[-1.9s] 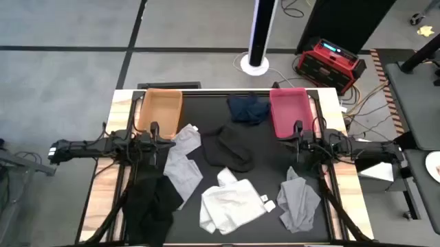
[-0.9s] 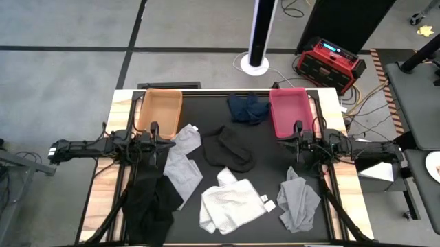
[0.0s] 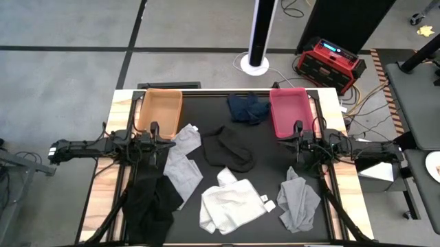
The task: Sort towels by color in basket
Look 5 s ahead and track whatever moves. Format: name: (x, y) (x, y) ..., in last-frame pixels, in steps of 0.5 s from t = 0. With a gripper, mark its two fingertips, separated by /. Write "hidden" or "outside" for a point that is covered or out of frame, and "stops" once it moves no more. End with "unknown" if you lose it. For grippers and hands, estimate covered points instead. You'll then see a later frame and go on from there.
black towel: (228, 148) (228, 148) (228, 148) (228, 148) (228, 148) (228, 148) (228, 148) (228, 148) (228, 148) (233, 129) (238, 111)
left gripper: (175, 143)/(175, 145) (173, 136)/(173, 138) (171, 129)/(171, 130) (171, 128)/(171, 129) (173, 128)/(173, 130) (174, 129)/(174, 130) (177, 126)/(177, 128) stops
right gripper: (277, 140)/(277, 141) (278, 135)/(278, 136) (278, 129)/(278, 131) (272, 127)/(272, 131) (263, 125)/(263, 133) (254, 123)/(255, 134) (235, 128)/(236, 145) (224, 134)/(228, 151) (226, 141)/(228, 145) (238, 121)/(238, 125) (249, 102)/(249, 105)

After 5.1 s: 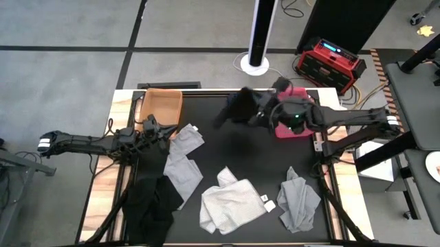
black towel: (239, 107) (271, 92) (286, 91) (292, 95) (291, 99) (290, 104) (288, 107) stops
right gripper: (252, 98)/(251, 102) (279, 81)/(277, 84) (290, 81)/(288, 84) (293, 86)/(291, 89) (292, 93)/(290, 96) (290, 100)/(289, 102) (288, 102)/(287, 106) (285, 100)/(284, 110) (284, 99)/(283, 113) stops

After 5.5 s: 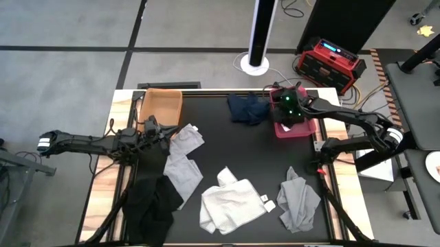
left gripper: (179, 126)/(179, 127) (179, 126)/(179, 127) (179, 126)/(179, 127) (179, 126)/(179, 127) (179, 126)/(179, 127) (177, 128)/(177, 130) (191, 137)/(191, 139) (203, 153)/(205, 156) (215, 170)/(218, 173) (225, 183)/(229, 189) (227, 184)/(229, 197)
right gripper: (283, 99)/(281, 113) (278, 97)/(276, 110) (276, 106)/(276, 112) (280, 108)/(279, 112) (280, 107)/(279, 112) (282, 103)/(281, 110) (273, 117)/(273, 125) (270, 136)/(271, 145) (268, 155)/(270, 165) (266, 172)/(269, 181) (268, 175)/(272, 186)

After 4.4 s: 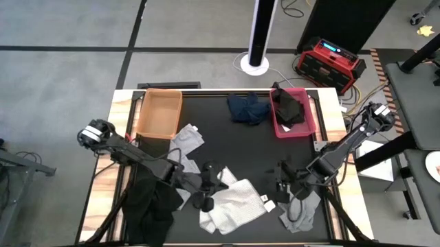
white towel: (231, 204) (231, 204) (231, 204) (231, 204) (230, 201) (226, 188) (225, 158) (212, 136) (194, 125) (176, 115) (161, 107)
left gripper: (224, 183)/(229, 187) (226, 184)/(229, 195) (228, 186)/(229, 204) (227, 193)/(225, 205) (226, 193)/(225, 197) (225, 176)/(226, 180) (215, 149)/(217, 152) (200, 126)/(202, 129) (188, 115)/(190, 118) (176, 104)/(178, 106) (167, 96)/(168, 99)
right gripper: (265, 171)/(269, 180) (268, 175)/(271, 185) (269, 178)/(274, 189) (269, 177)/(274, 188) (270, 176)/(274, 187) (270, 173)/(274, 187) (269, 172)/(272, 187) (269, 172)/(272, 187) (267, 161)/(271, 176) (266, 151)/(269, 165) (265, 143)/(268, 156)

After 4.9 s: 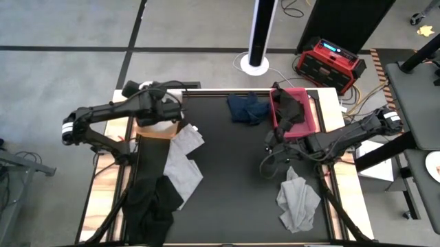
white towel: (161, 106) (162, 109) (163, 112) (162, 114) (161, 115) stops
left gripper: (167, 95)/(168, 97) (167, 100)/(168, 103) (167, 106)/(168, 108) (166, 110)/(167, 113) (164, 113)/(165, 116) (162, 113)/(163, 120) (160, 110)/(162, 121) (158, 111)/(161, 122) (158, 115)/(160, 121) (158, 116)/(159, 120) (157, 113)/(160, 120)

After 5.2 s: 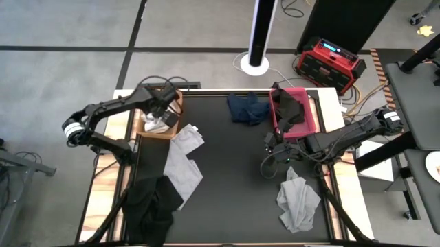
left gripper: (156, 110)/(160, 120) (156, 110)/(160, 120) (158, 115)/(160, 121) (160, 115)/(161, 120) (159, 109)/(162, 119) (170, 118)/(171, 132) (179, 134)/(178, 149) (187, 151)/(183, 167) (193, 167)/(186, 183) (194, 172)/(187, 189) (196, 177)/(193, 192)
right gripper: (265, 142)/(268, 155) (265, 142)/(268, 155) (265, 142)/(268, 155) (265, 142)/(268, 155) (265, 142)/(268, 155) (264, 142)/(268, 156) (262, 146)/(266, 159) (259, 150)/(265, 163) (261, 158)/(267, 171) (268, 162)/(275, 176) (271, 157)/(277, 171)

